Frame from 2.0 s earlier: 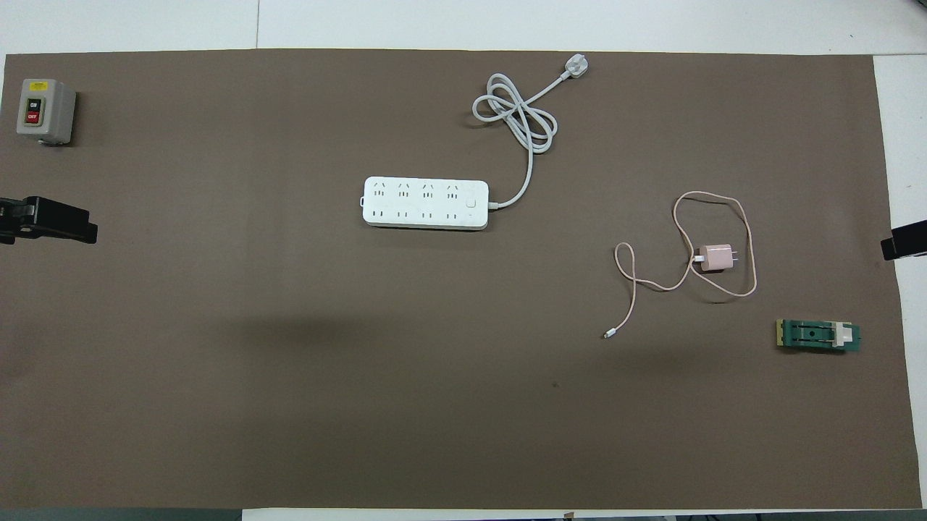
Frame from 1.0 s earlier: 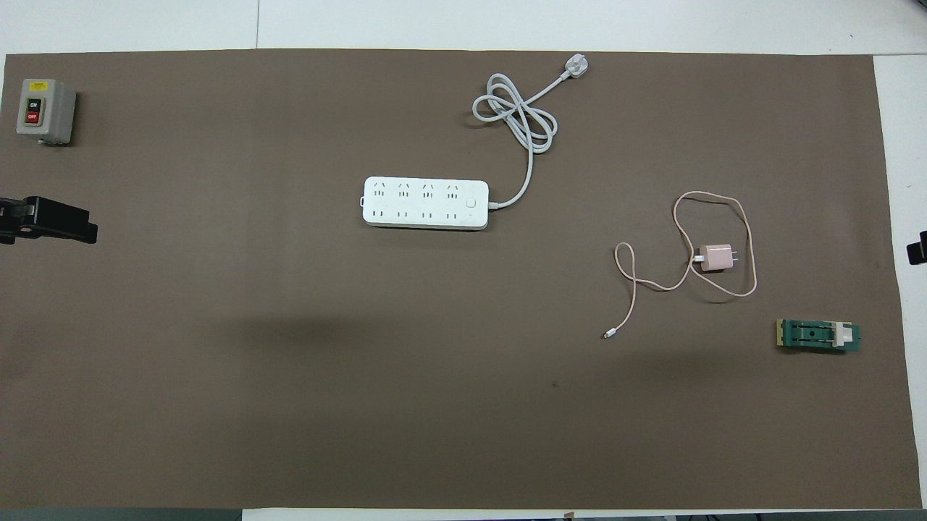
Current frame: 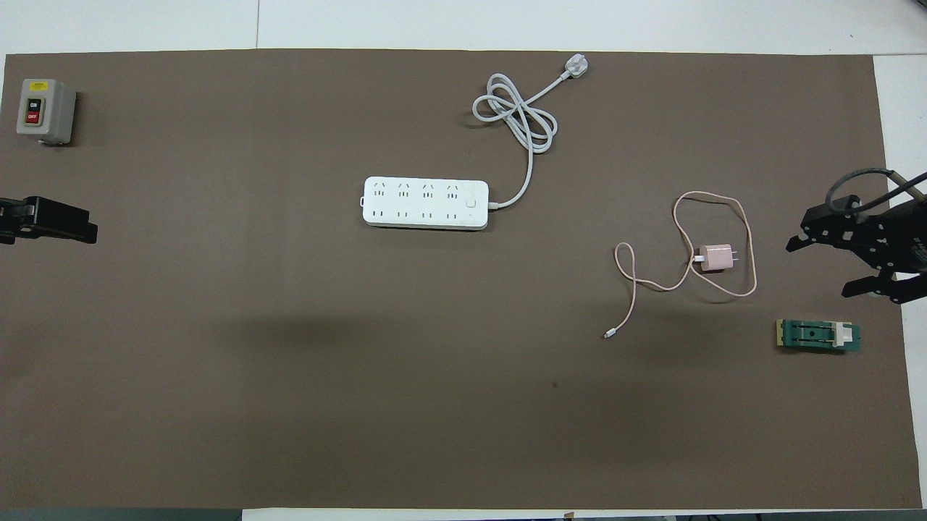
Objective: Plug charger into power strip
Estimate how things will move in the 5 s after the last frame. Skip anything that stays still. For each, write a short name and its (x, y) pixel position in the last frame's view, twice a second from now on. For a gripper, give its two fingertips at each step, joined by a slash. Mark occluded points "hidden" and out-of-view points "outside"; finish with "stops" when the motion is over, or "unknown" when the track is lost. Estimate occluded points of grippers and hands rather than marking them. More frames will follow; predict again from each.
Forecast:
pink charger with cable: (717, 258) (717, 258) (717, 258) (717, 258) (717, 258) (717, 258) (717, 258) (717, 258) (717, 257) (717, 235) (663, 223)
robot's left gripper: (88, 234)/(11, 235) (88, 234)/(11, 235) (88, 234)/(11, 235) (82, 230)/(4, 232) (129, 225)/(73, 236) (222, 232)/(196, 244) (291, 224)/(290, 234) (346, 234)/(353, 241) (362, 238)/(373, 245) (376, 231)/(389, 242) (386, 230)/(397, 242)
robot's right gripper: (845, 288)/(792, 246) (789, 272)/(760, 219) (757, 266)/(740, 214) (738, 272)/(724, 221) (726, 279)/(711, 230) (725, 283)/(710, 235) (724, 279)/(710, 236) (719, 271)/(711, 243) (719, 269)/(713, 244) (728, 248)/(721, 221) (675, 235)/(668, 206)

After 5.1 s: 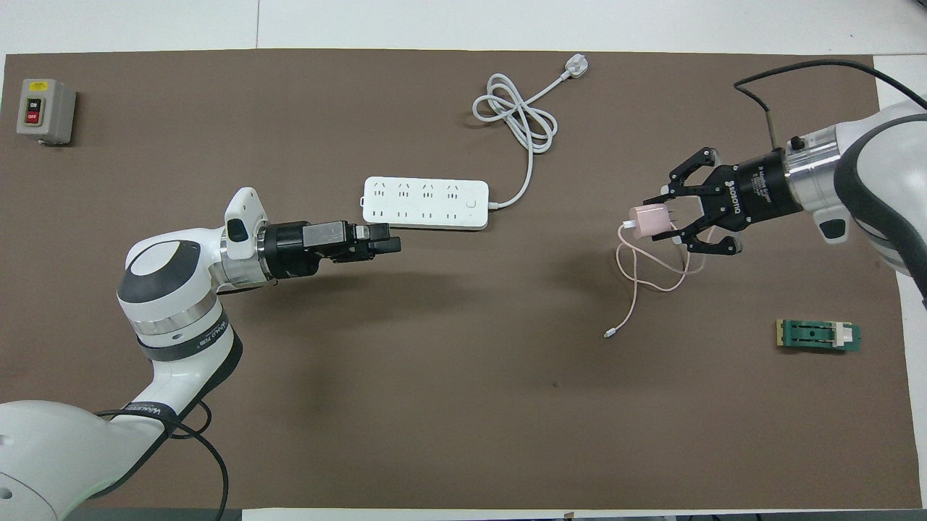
pink charger with cable: (650, 220) (549, 225) (477, 232) (437, 231) (420, 236) (423, 231) (423, 229) stops
robot's left gripper: (387, 229)/(397, 241) (387, 228)/(397, 240) (387, 228)/(397, 240) (395, 232)/(404, 243) (398, 231)/(406, 243) (401, 232)/(409, 243) (413, 230)/(419, 241) (419, 226)/(424, 237) (428, 223)/(429, 228) stops
robot's right gripper: (657, 235)/(649, 206) (552, 238)/(546, 207) (482, 246)/(477, 214) (442, 247)/(439, 216) (425, 251)/(423, 220) (429, 247)/(427, 216) (428, 245)/(426, 215) (428, 245)/(426, 214) (428, 245)/(427, 214) (428, 244)/(427, 212) (442, 251)/(441, 189)

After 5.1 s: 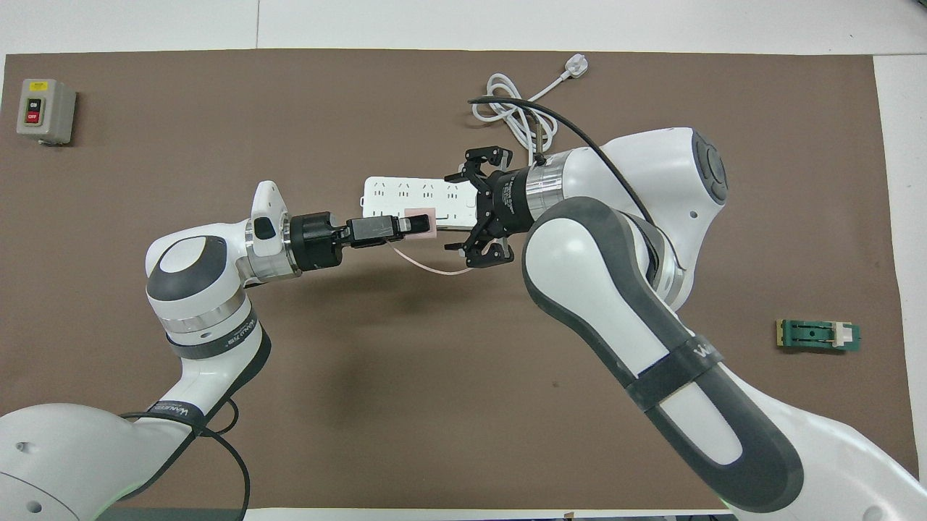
pink charger with cable: (420, 223) (395, 196) (368, 192) (310, 223) (265, 241) (245, 243) (260, 234) (258, 213) (181, 190) (188, 142) (289, 136)
robot's left gripper: (425, 219)/(426, 221) (401, 186)/(399, 190) (379, 179)/(375, 187) (316, 214)/(306, 225) (263, 229)/(249, 243) (250, 229)/(239, 246) (261, 222)/(254, 242) (277, 200)/(274, 220) (158, 184)/(157, 204) (172, 128)/(176, 148) (295, 125)/(300, 144)
robot's right gripper: (451, 242)/(451, 181) (497, 213)/(502, 148) (579, 210)/(576, 142) (679, 227)/(649, 165) (788, 229)/(726, 206) (867, 236)/(789, 240) (892, 254)/(809, 259) stops

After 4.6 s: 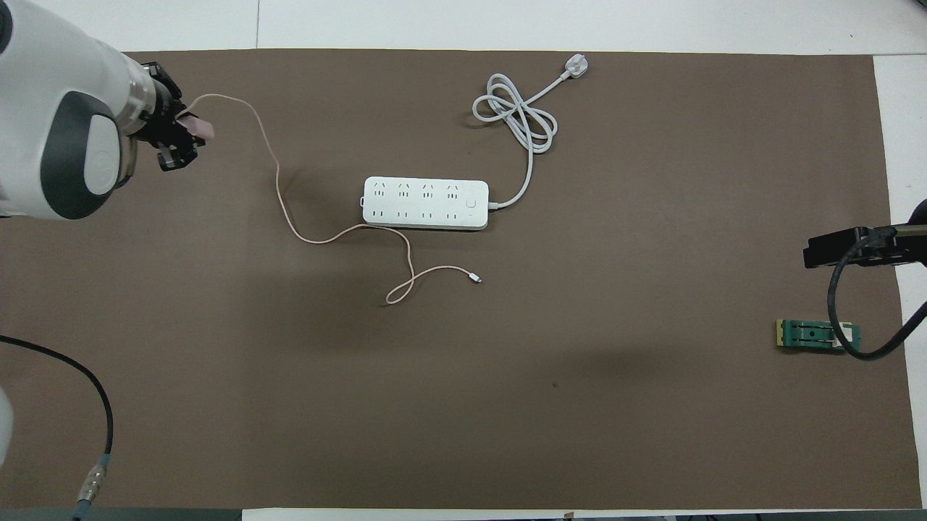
pink charger with cable: (198, 129) (318, 139) hidden hidden hidden (369, 210) stops
robot's left gripper: (195, 121)/(200, 141) (318, 130)/(323, 148) (388, 173)/(390, 190) (385, 203)/(385, 219) (371, 201)/(370, 218) stops

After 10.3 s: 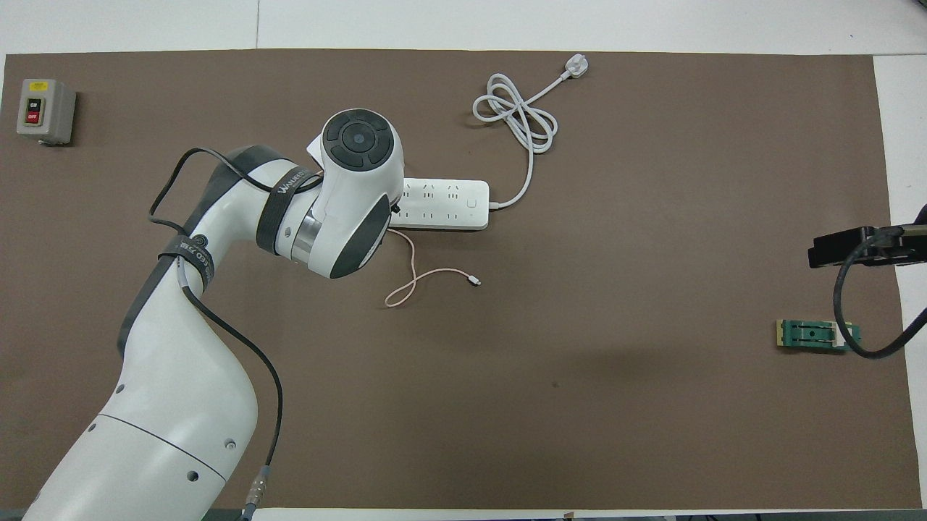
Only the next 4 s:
robot's left gripper: (378, 203)/(378, 220) (378, 202)/(377, 219) (379, 168)/(377, 213) (313, 141)/(300, 198) (180, 142)/(136, 190) (85, 179)/(19, 217) (97, 191)/(23, 227) (107, 226)/(28, 243) (117, 231)/(40, 238)

